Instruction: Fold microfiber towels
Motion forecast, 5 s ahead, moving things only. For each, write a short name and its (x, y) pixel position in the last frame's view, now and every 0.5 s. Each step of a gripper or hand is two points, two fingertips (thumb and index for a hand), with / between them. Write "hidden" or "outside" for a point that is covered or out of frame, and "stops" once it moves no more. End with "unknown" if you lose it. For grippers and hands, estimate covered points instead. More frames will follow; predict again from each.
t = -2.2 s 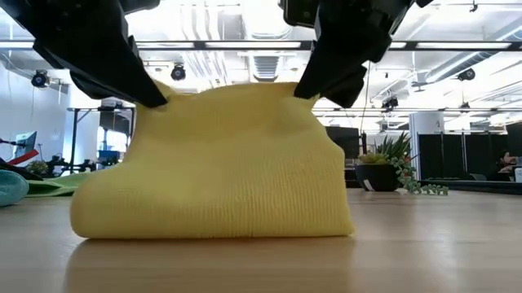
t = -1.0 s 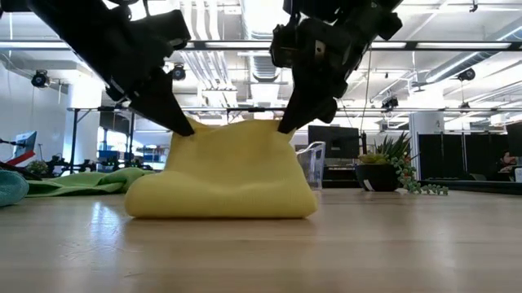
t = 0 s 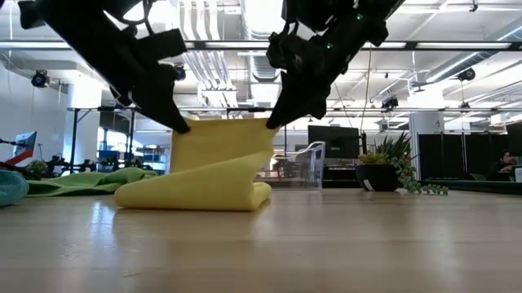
yellow microfiber towel: (206, 172) (201, 180) (198, 183) (196, 187) (199, 190) (201, 191) (201, 193) (201, 194) (212, 194) (227, 194) (238, 195)
robot's left gripper: (185, 134)/(185, 134) (182, 147)/(182, 147) (177, 164)/(177, 164) (187, 163)/(187, 163) (186, 162)/(190, 166) (180, 172)/(180, 168) (166, 197)/(166, 197) (161, 169)/(161, 169) (130, 193)/(130, 193) (166, 202)/(166, 202) (87, 137)/(87, 137)
robot's right gripper: (270, 127)/(270, 127) (266, 161)/(266, 161) (263, 171)/(263, 171) (267, 185)/(267, 185) (272, 171)/(276, 172) (231, 127)/(236, 135) (228, 185)/(230, 187) (253, 129)/(255, 131) (257, 93)/(259, 96) (297, 113)/(297, 116) (307, 118)/(302, 121)

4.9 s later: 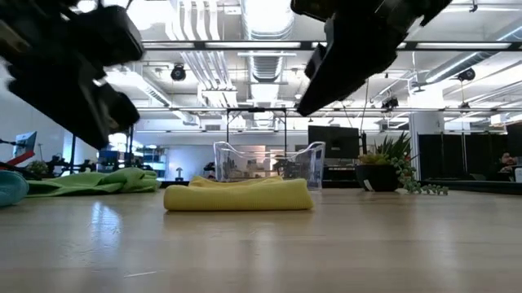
yellow microfiber towel: (238, 195) (238, 195) (240, 195) (243, 195) (244, 195) (244, 195) (244, 195) (245, 193) (252, 183) (258, 174) (264, 167)
robot's left gripper: (98, 145)/(98, 145) (93, 141)/(93, 141) (97, 136)/(97, 136) (99, 132)/(99, 132) (129, 115)/(122, 110) (188, 171)/(161, 186) (195, 193)/(171, 218) (177, 214)/(172, 218) (177, 184)/(176, 184) (170, 108)/(170, 108) (184, 144)/(184, 144)
robot's right gripper: (303, 108)/(300, 111) (312, 185)/(296, 171) (316, 216)/(300, 201) (321, 220)/(313, 214) (319, 217)/(318, 216) (312, 210)/(311, 210) (318, 213)/(317, 212) (319, 213)/(318, 212) (328, 186)/(327, 186) (352, 90)/(351, 92) (342, 145)/(341, 146)

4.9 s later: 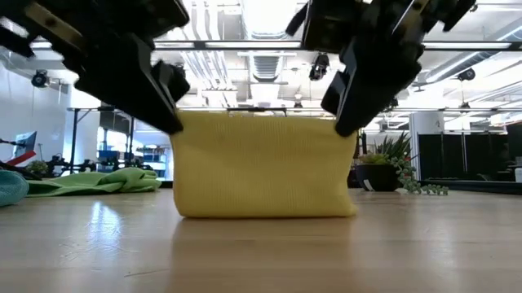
yellow microfiber towel: (263, 166) (266, 172) (268, 178) (270, 185) (270, 188) (270, 187) (270, 186) (270, 186) (274, 187) (280, 187) (285, 188)
robot's left gripper: (179, 137)/(178, 137) (198, 151)/(198, 151) (202, 158)/(201, 158) (205, 173)/(205, 173) (203, 196)/(203, 196) (208, 175)/(210, 178) (236, 143)/(241, 138) (245, 168)/(252, 165) (244, 173)/(250, 172) (235, 184)/(239, 185) (239, 155)/(244, 151)
robot's right gripper: (344, 137)/(343, 139) (335, 155)/(335, 156) (324, 160)/(324, 161) (319, 165)/(319, 165) (318, 184)/(318, 185) (313, 178)/(316, 178) (289, 119)/(287, 129) (290, 156)/(285, 161) (292, 158)/(285, 164) (324, 186)/(312, 187) (313, 146)/(307, 155)

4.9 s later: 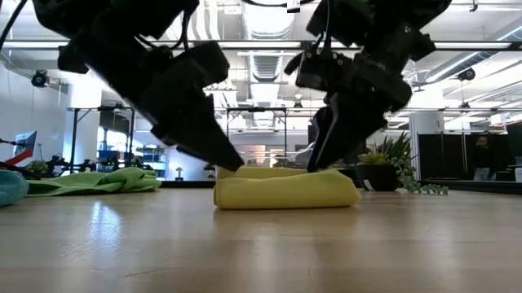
yellow microfiber towel: (285, 188) (285, 188) (285, 188) (284, 188) (276, 189) (261, 190) stops
robot's left gripper: (237, 166)/(241, 163) (249, 150)/(251, 143) (242, 177)/(247, 172) (233, 199)/(236, 195) (223, 201)/(223, 192) (216, 193)/(217, 182) (213, 189)/(222, 171) (229, 199)/(241, 181) (231, 204)/(243, 186) (222, 200)/(234, 182) (228, 168)/(242, 144)
robot's right gripper: (318, 164)/(309, 168) (314, 63)/(321, 99) (327, 131)/(361, 164) (328, 188)/(368, 212) (329, 198)/(362, 212) (322, 169)/(350, 181) (294, 101)/(318, 131) (313, 139)/(339, 167) (312, 149)/(337, 175) (296, 134)/(311, 157) (296, 135)/(302, 154)

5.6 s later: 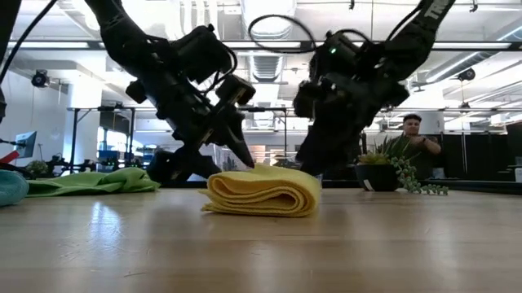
yellow microfiber towel: (262, 191) (257, 191) (252, 190) (244, 187) (241, 186) (241, 185) (237, 176) (229, 171) (222, 168) (222, 172) (220, 176)
bystander's hand with wristwatch: (412, 136)/(407, 138) (423, 130)/(417, 132) (435, 125)/(427, 126) (452, 135)/(445, 139) outside outside outside outside (473, 180)/(476, 184) outside outside
robot's left gripper: (231, 190)/(249, 171) (224, 205)/(243, 187) (223, 206)/(241, 188) (223, 190)/(240, 172) (218, 192)/(228, 176) (216, 181)/(221, 160) (224, 179)/(231, 141) (239, 160)/(242, 123) (225, 162)/(226, 152) (223, 160)/(223, 159) (222, 171)/(222, 171)
robot's right gripper: (296, 162)/(297, 179) (274, 183)/(274, 204) (271, 187)/(271, 197) (265, 175)/(265, 176) (263, 172)/(263, 173) (264, 168)/(264, 168) (262, 154)/(262, 155) (248, 137)/(248, 137) (246, 135)/(246, 135) (254, 131)/(253, 139) (255, 107)/(252, 133)

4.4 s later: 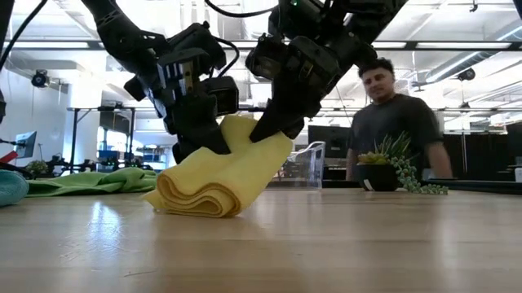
yellow microfiber towel: (223, 170) (218, 179) (228, 162) (225, 164) (222, 166) (225, 166) (228, 165) (220, 152) (231, 121) (242, 98) (253, 111)
bystander's hand with wristwatch: outside outside outside outside outside outside (166, 112)/(160, 110) (165, 107)/(157, 108) (160, 116)/(152, 119) (157, 123)/(148, 127) outside
robot's left gripper: (225, 159)/(225, 158) (220, 177)/(220, 176) (230, 150)/(230, 149) (216, 162)/(216, 162) (221, 157)/(221, 157) (232, 148)/(232, 148) (228, 153)/(227, 152) (224, 124)/(220, 112) (193, 86)/(190, 70) (191, 87)/(192, 74) (207, 105)/(212, 92)
robot's right gripper: (253, 138)/(253, 143) (257, 107)/(254, 132) (252, 115)/(249, 140) (251, 110)/(247, 136) (249, 114)/(247, 140) (250, 124)/(248, 137) (253, 134)/(253, 134) (243, 117)/(243, 117) (237, 84)/(237, 84) (253, 74)/(253, 74) (262, 85)/(262, 85)

